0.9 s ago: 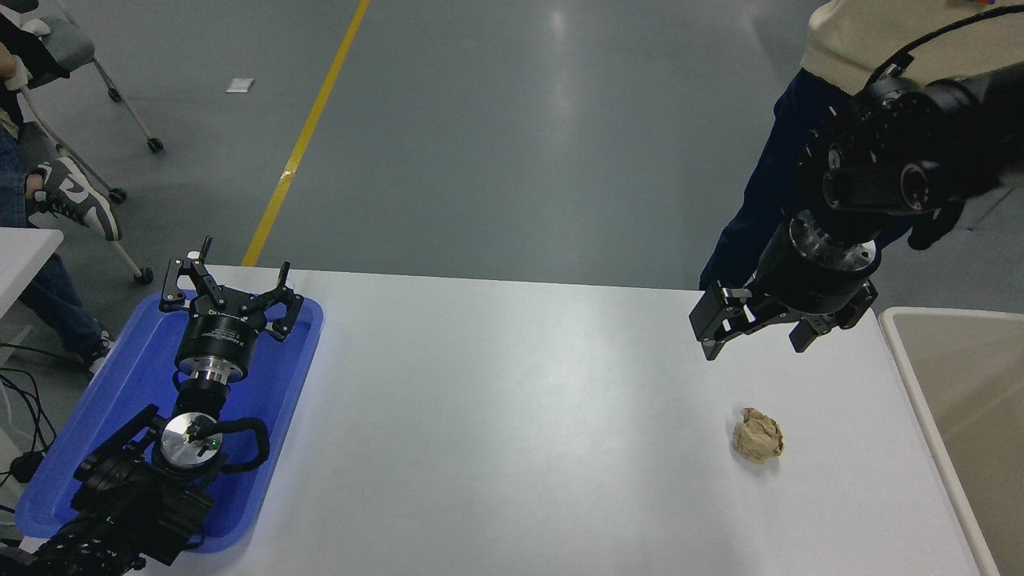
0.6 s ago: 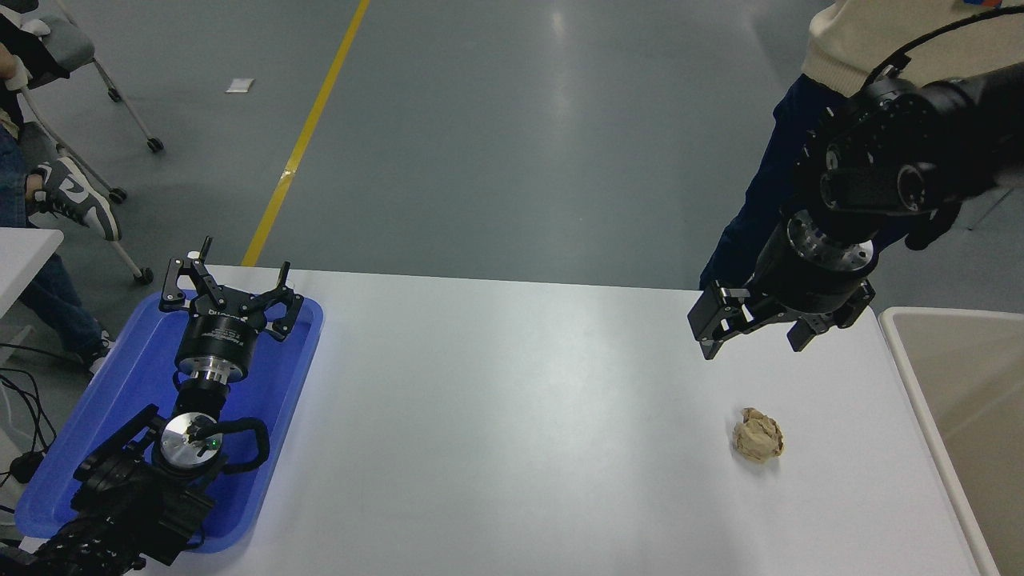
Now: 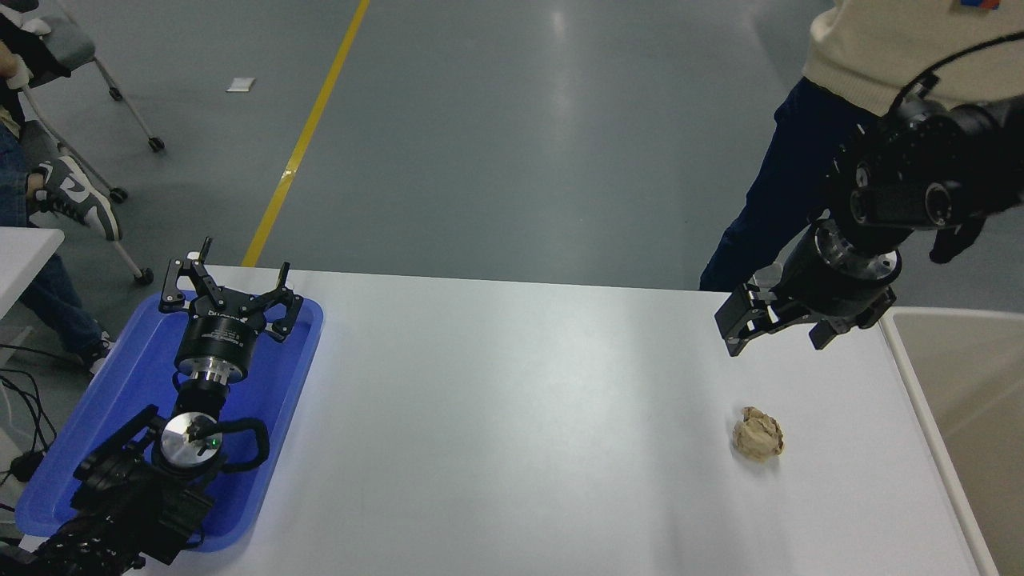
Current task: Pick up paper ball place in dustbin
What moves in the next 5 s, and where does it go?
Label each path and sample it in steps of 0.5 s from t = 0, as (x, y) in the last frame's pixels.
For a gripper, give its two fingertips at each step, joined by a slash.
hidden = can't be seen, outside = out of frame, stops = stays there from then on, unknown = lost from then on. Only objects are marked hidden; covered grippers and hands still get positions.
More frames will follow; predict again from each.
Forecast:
crumpled brown paper ball: (758, 435) (758, 435) (758, 435) (758, 435) (756, 436) (771, 415) (830, 341) (894, 256) (950, 223) (1011, 231) hidden
robot's right gripper: (741, 349)/(819, 343) (774, 372)/(844, 364) (765, 409)/(827, 401) (738, 427)/(798, 421) (744, 433)/(767, 429) (752, 419)/(752, 419) (818, 339)/(818, 339) (885, 247)/(885, 247) (938, 208)/(938, 208) outside outside

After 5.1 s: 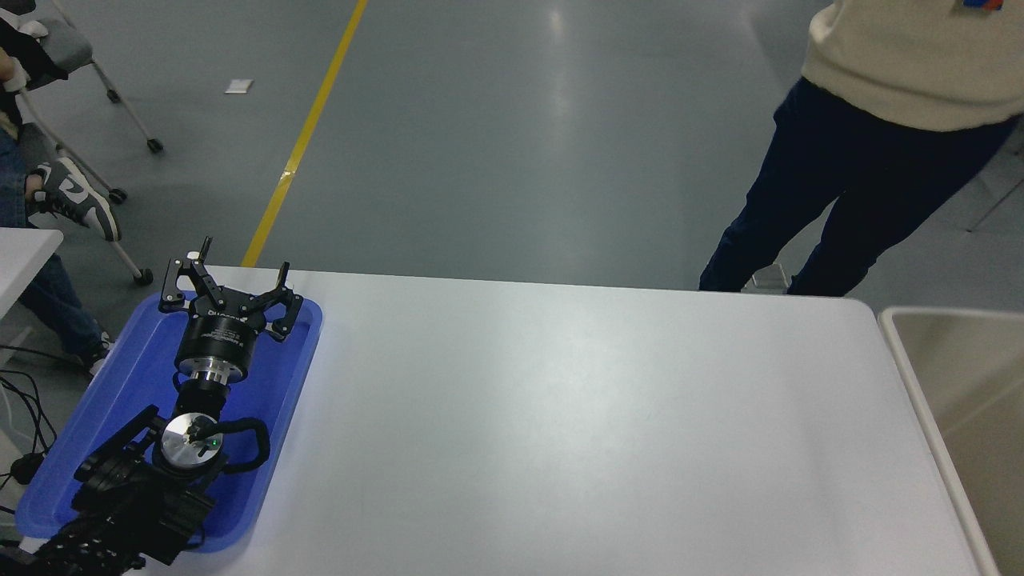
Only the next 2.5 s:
robot's right gripper: outside outside (975, 420)/(1020, 429) (953, 413)/outside (895, 325)/(960, 348) (768, 221)/(778, 274)

